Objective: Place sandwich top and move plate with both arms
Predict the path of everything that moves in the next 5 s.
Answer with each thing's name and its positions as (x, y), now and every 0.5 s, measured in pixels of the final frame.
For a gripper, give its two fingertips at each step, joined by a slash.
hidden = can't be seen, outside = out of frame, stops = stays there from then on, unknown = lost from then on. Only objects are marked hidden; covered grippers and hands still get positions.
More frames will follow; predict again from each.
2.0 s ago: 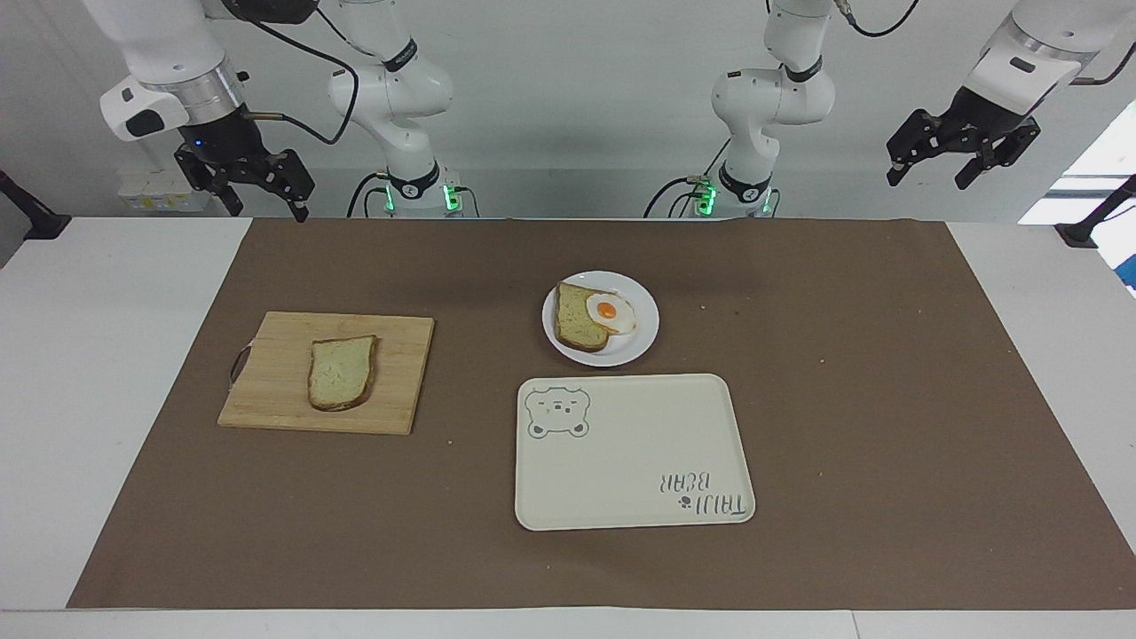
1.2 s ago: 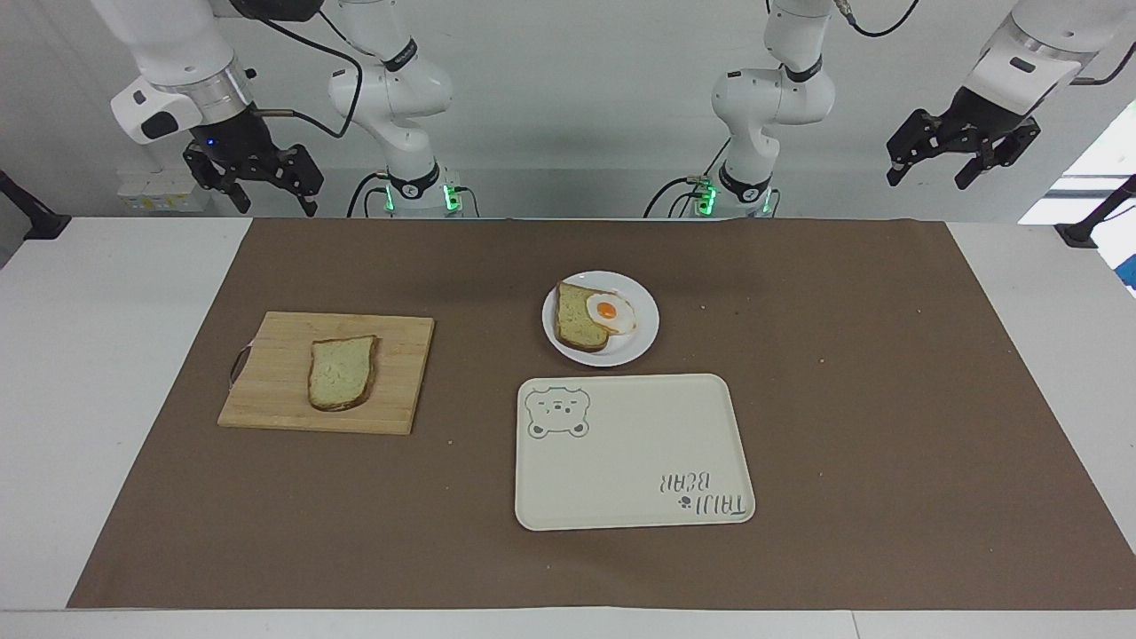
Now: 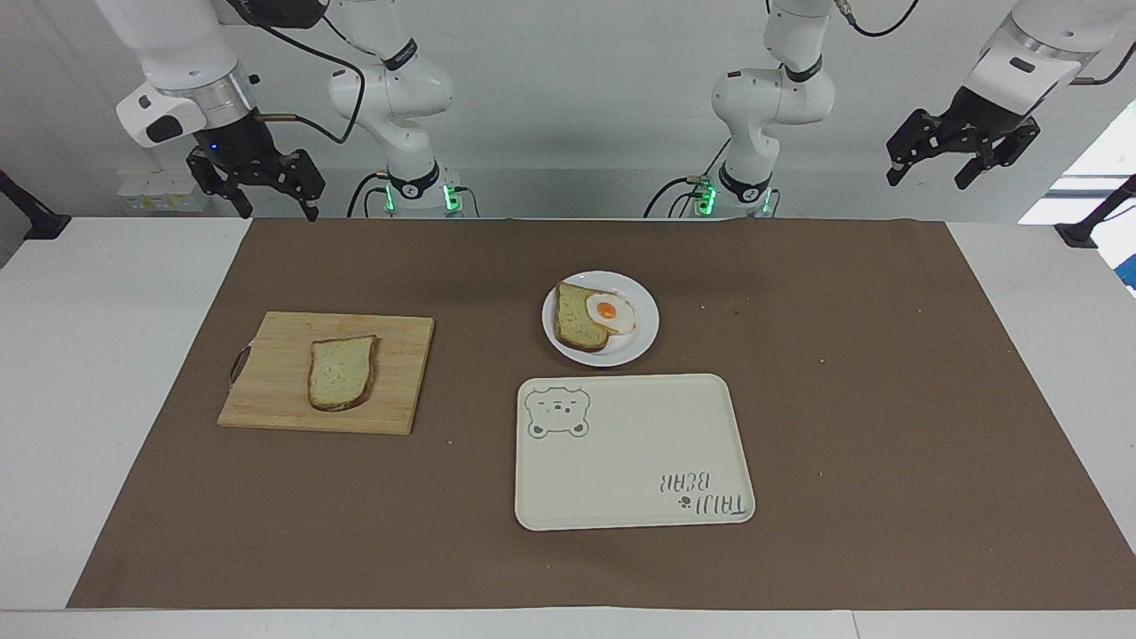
robot's right gripper: (250, 214)/(311, 217) (246, 214)/(308, 217) (244, 216)/(307, 219) (243, 218)/(305, 221) (239, 221)/(303, 222) (234, 232)/(295, 234) (248, 250)/(307, 251) (262, 296)/(318, 298) (263, 345)/(315, 345) (277, 363)/(324, 360) (293, 382)/(338, 377)

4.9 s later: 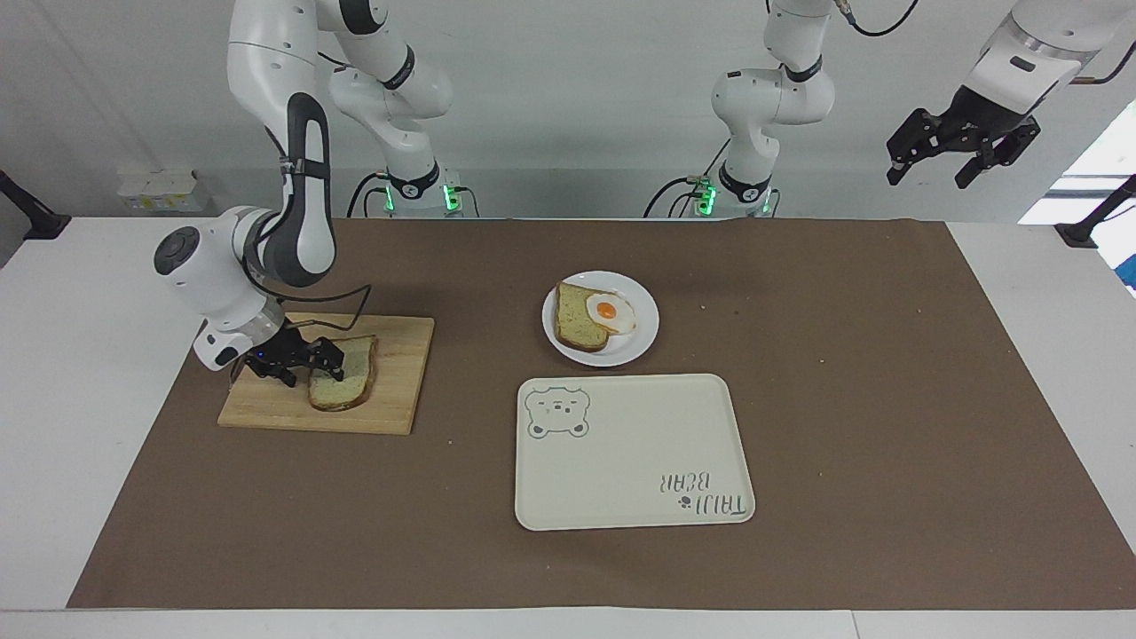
plain bread slice: (341, 373) (341, 373) (341, 373) (355, 370) (412, 352) (491, 328) (549, 305) (597, 294) (617, 304) stops
robot's right gripper: (294, 382)/(338, 377) (298, 377)/(336, 372) (312, 376)/(323, 375) (326, 369)/(329, 369) (381, 352)/(385, 351) (474, 329)/(478, 328) (523, 304)/(527, 303) (570, 296)/(574, 295) (590, 305)/(593, 304) (583, 308)/(590, 307) (555, 318)/(596, 308)

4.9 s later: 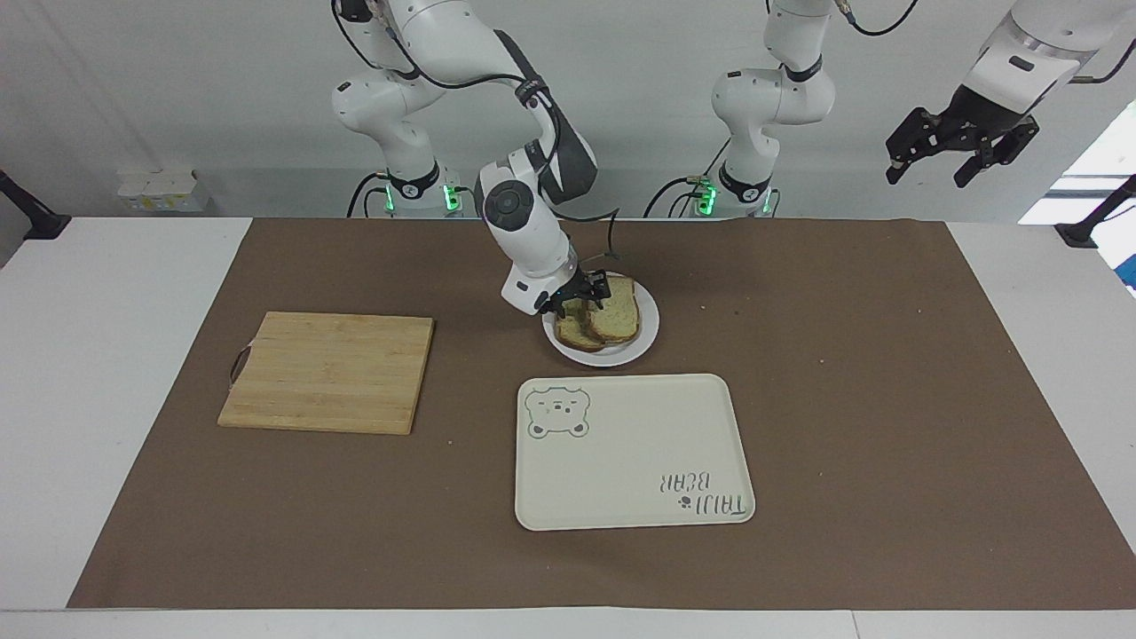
robot's left gripper: (894, 178)/(958, 181) (893, 178)/(957, 181) (893, 178)/(957, 181) (894, 179)/(958, 182) (894, 180)/(957, 183) (850, 201)/(905, 213) (763, 248)/(805, 264) (710, 263)/(740, 283) (681, 282)/(695, 298) (665, 289)/(674, 304) (659, 301)/(667, 314)
robot's right gripper: (565, 315)/(597, 307) (509, 326)/(558, 316) (416, 312)/(472, 307) (325, 269)/(383, 270) (277, 237)/(340, 240) (271, 225)/(337, 225) (271, 225)/(337, 223) (272, 225)/(338, 223) (262, 219)/(327, 218) stops

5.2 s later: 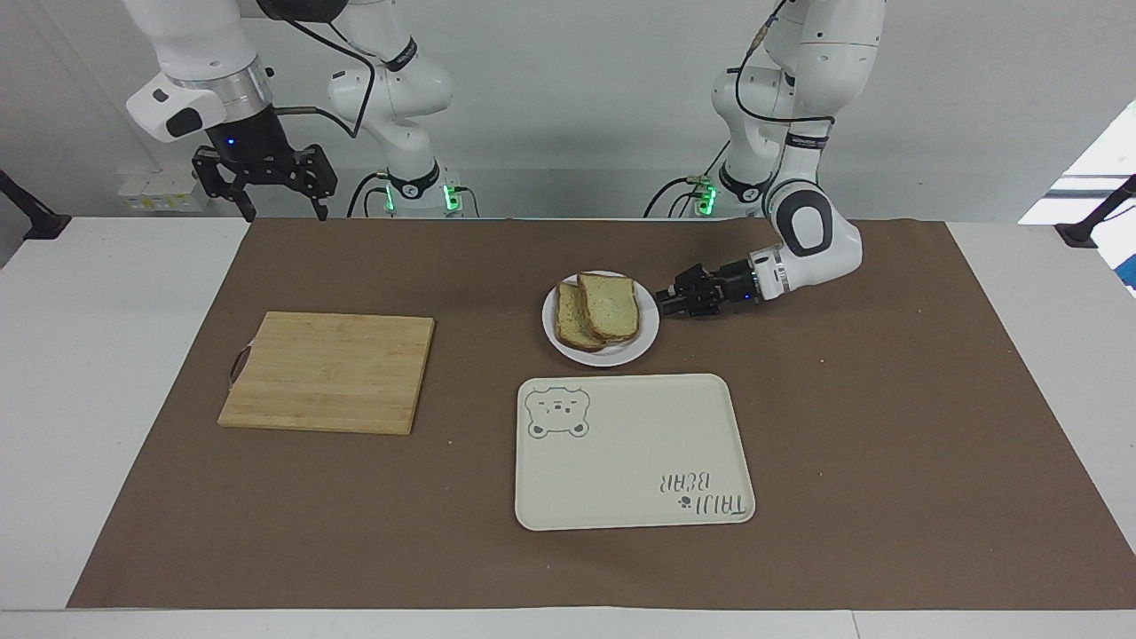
plain bread slice: (607, 307) (607, 307) (607, 307) (610, 305) (615, 304) (637, 318) (663, 350) (671, 404) (653, 432) (652, 439) (648, 442)
white round plate: (600, 318) (600, 318) (600, 318) (600, 317) (603, 318) (624, 332) (650, 368) (659, 424) (643, 455) (642, 462) (639, 463)
darker bread slice: (584, 316) (584, 316) (584, 316) (583, 314) (587, 315) (605, 330) (627, 364) (632, 420) (616, 448) stops
robot's left gripper: (658, 301)/(665, 313) (652, 302)/(658, 312) (640, 300)/(646, 310) (639, 303)/(643, 309) (644, 308)/(644, 309) (663, 319)/(663, 320) (698, 348)/(699, 349) (708, 399)/(708, 400) (688, 426)/(689, 427) (684, 428)/(689, 431) (687, 421)/(708, 434)

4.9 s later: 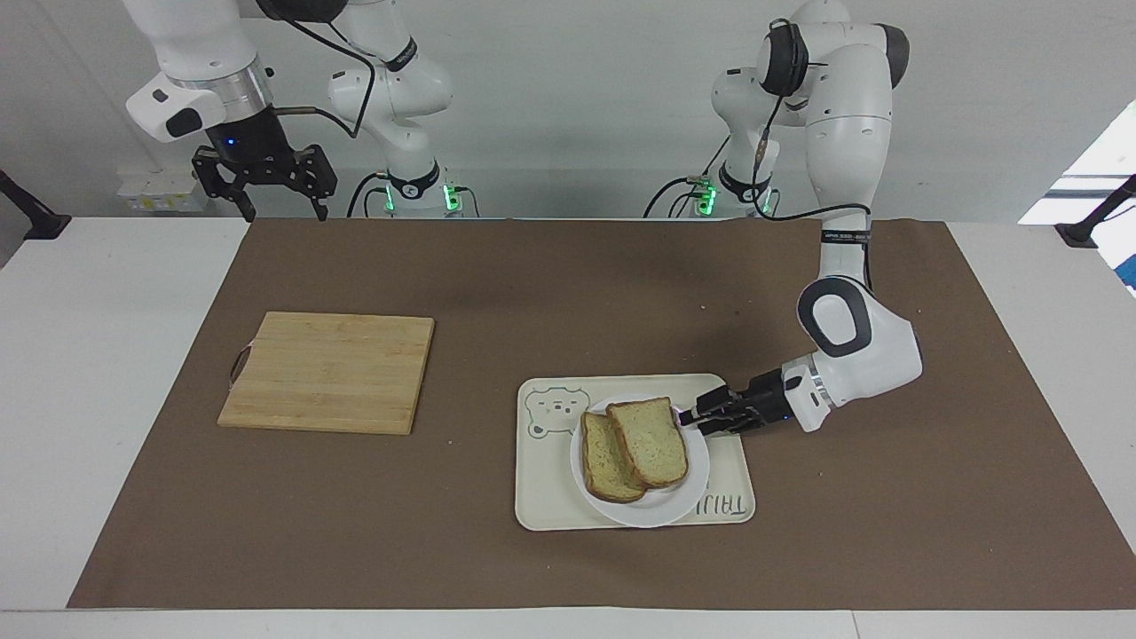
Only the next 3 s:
robot's left gripper: (683, 422)/(699, 432) (709, 414)/(747, 434) (781, 386)/(840, 405) (892, 298)/(964, 311) (916, 205)/(987, 217) (925, 181)/(994, 193) (922, 181)/(992, 192)

